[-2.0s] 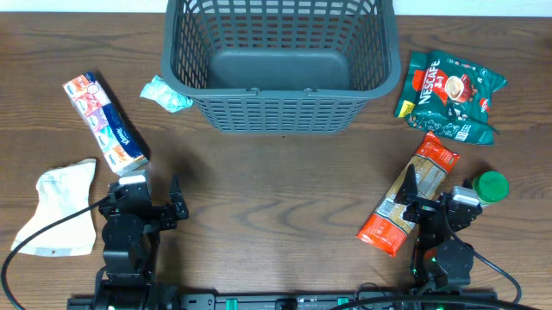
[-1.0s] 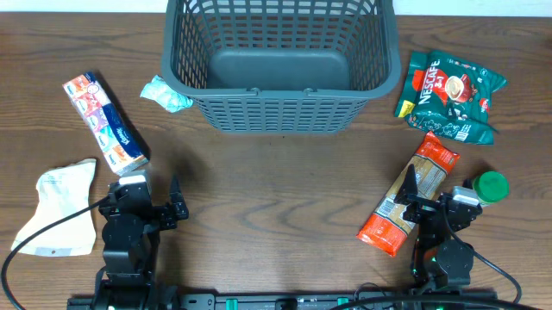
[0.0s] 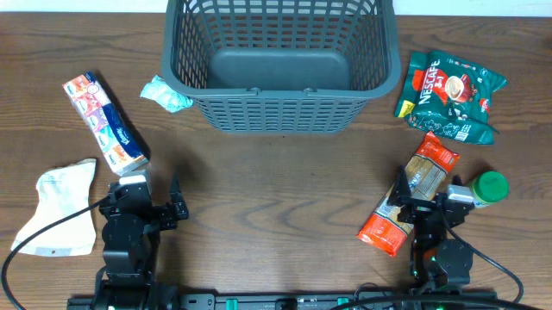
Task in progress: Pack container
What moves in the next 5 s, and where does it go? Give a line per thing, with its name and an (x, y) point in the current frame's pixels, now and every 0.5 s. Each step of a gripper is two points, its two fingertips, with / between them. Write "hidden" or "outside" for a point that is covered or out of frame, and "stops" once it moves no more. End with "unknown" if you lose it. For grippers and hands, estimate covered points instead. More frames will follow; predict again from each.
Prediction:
orange spaghetti packet: (409, 194) (409, 194) (409, 194) (409, 194) (409, 194) (408, 193) (408, 191) (410, 187) (416, 180) (429, 141) (437, 64)
robot's left gripper: (128, 183)/(175, 177) (133, 192)/(180, 186) (139, 190)/(186, 184) stops
robot's right gripper: (401, 169)/(446, 175) (399, 176)/(446, 181) (407, 189)/(457, 207) (429, 163)/(476, 192) (410, 168)/(448, 193) (398, 176)/(433, 199) (400, 177)/(421, 191) (412, 181)/(413, 181) (413, 189)/(414, 189) (443, 119)/(443, 119) (439, 24)/(439, 24)

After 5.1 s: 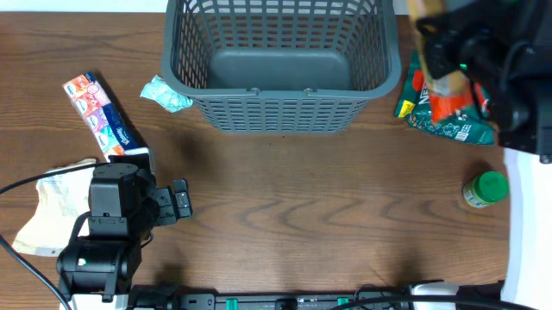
orange spaghetti packet: (438, 49) (383, 63) (327, 76) (282, 90) (280, 103) stops
robot's right gripper: (417, 13)/(417, 13) outside (271, 68)/(271, 68) (274, 91)/(278, 76) (267, 80)/(280, 52) (369, 4)/outside (489, 25)/(537, 60) (437, 64)/(476, 85) (424, 74)/(460, 92) (415, 83)/(450, 98) (429, 92)/(443, 97)

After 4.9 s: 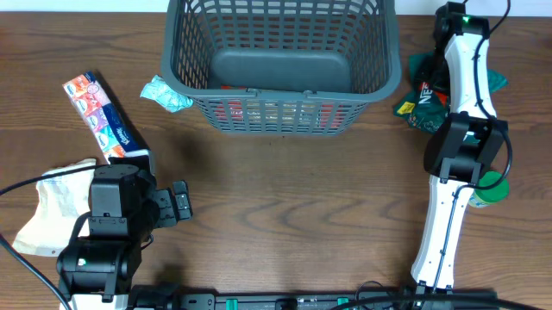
green Nescafe bag: (451, 95) (451, 93) (451, 93) (458, 67) (468, 17) (310, 17) (289, 45) (281, 60) (277, 69) (273, 76) (273, 76)
robot's right gripper: (423, 90)/(446, 99) (437, 93)/(439, 94) (436, 93)/(438, 94) (449, 66)/(452, 67) outside outside (290, 43)/(291, 41) (283, 64)/(283, 62) (275, 80)/(284, 56) (312, 22)/outside (492, 45)/(547, 72)

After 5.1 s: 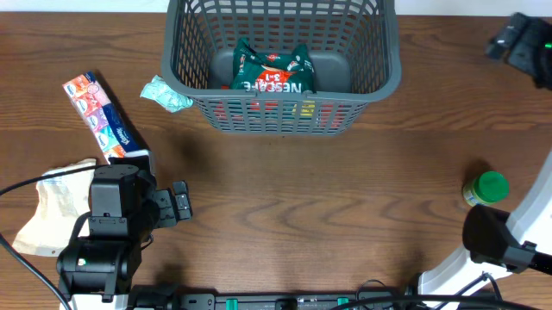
small jar with green lid: (486, 189) (486, 189) (486, 189) (486, 189) (486, 189) (485, 189) (481, 188) (478, 179) (472, 121) (448, 38) hidden
robot's right gripper: (503, 47)/outside (529, 134)/outside (500, 171)/(530, 210) (487, 173)/(513, 210) (471, 170)/(497, 204) (463, 172)/(489, 205) (466, 179)/(484, 202) (464, 181)/(481, 201) (460, 106)/(485, 120) (407, 4)/(442, 1) (324, 4)/outside

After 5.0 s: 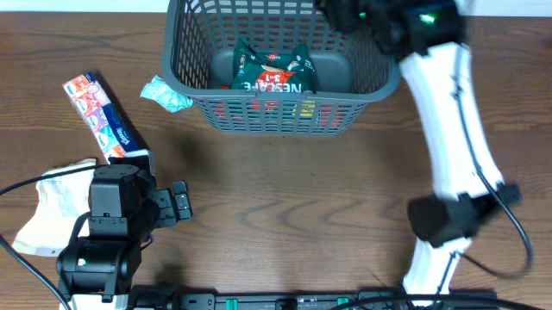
robot's left gripper: (139, 194)/(185, 187) (139, 194)/(185, 187) (139, 194)/(185, 187) (137, 193)/(185, 186) (89, 136)/(146, 120) (57, 121)/(106, 98) (81, 117)/(122, 98) (81, 132)/(119, 113) (92, 136)/(128, 118) (101, 142)/(128, 128) (121, 139)/(129, 134)
robot's right gripper: (321, 9)/outside (312, 50)/(334, 39) (310, 68)/(333, 57) (309, 57)/(346, 39) outside (497, 25)/outside (501, 22)/outside (510, 26)/outside (507, 33)/outside (511, 38)/outside (537, 43)/outside

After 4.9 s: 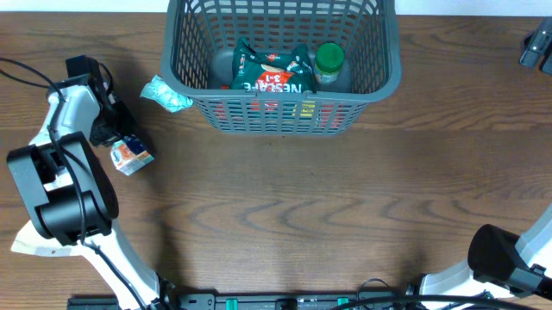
colourful Kleenex tissue multipack: (111, 124) (106, 67) (207, 3) (286, 17) (281, 53) (280, 59) (280, 66) stops
robot's left gripper: (121, 139)/(128, 134) (85, 79)/(98, 76) outside/(210, 13) (264, 18)/(266, 31) (262, 36)/(268, 73) (238, 5)/(259, 52) (50, 92)/(119, 100) (16, 211)/(82, 183) (10, 199)/(63, 174) (36, 183)/(83, 180) (39, 194)/(83, 190)
robot's right gripper: (535, 43)/outside (523, 48)/outside (512, 53)/outside (508, 54)/outside (505, 55)/outside stops

